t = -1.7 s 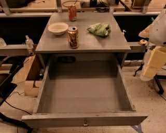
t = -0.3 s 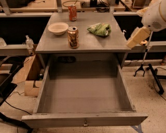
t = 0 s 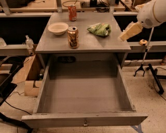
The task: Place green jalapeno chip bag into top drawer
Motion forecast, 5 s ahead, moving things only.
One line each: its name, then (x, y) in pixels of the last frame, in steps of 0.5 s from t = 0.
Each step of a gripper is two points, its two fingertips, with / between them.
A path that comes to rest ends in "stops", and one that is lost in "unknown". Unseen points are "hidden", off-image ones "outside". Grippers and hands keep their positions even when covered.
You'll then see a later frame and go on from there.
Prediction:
robot gripper with yellow fingers: (120, 39)/(135, 8) (117, 37)/(134, 6) (112, 36)/(127, 8) (106, 36)/(118, 11) (102, 34)/(114, 12) (98, 34)/(111, 15) (97, 35)/(107, 20) (97, 34)/(104, 25) (98, 32)/(102, 27) stops

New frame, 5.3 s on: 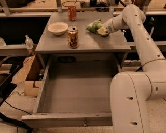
green jalapeno chip bag: (98, 28) (98, 28) (98, 28) (98, 27) (101, 21) (111, 13) (120, 6) (121, 9) (116, 24) (114, 29) (112, 34)
robot gripper with yellow fingers: (98, 32)/(101, 28) (98, 32)/(101, 28) (98, 31)/(101, 27) (99, 29)/(102, 25) (102, 22)/(105, 18) (111, 13)/(114, 9) (120, 5)/(123, 1) (122, 8)/(125, 5) (117, 24)/(120, 20) (115, 30)/(119, 25) (114, 35)/(117, 31)

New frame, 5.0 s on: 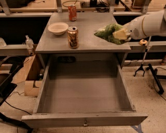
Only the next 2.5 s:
green jalapeno chip bag: (112, 34) (111, 47) (110, 61) (109, 70) (108, 71) (110, 92)
robot gripper with yellow fingers: (114, 35)/(117, 31) (113, 49)/(116, 44) (112, 62)/(114, 58) (110, 72)/(114, 66) (109, 72)/(114, 65) (106, 79)/(118, 60)

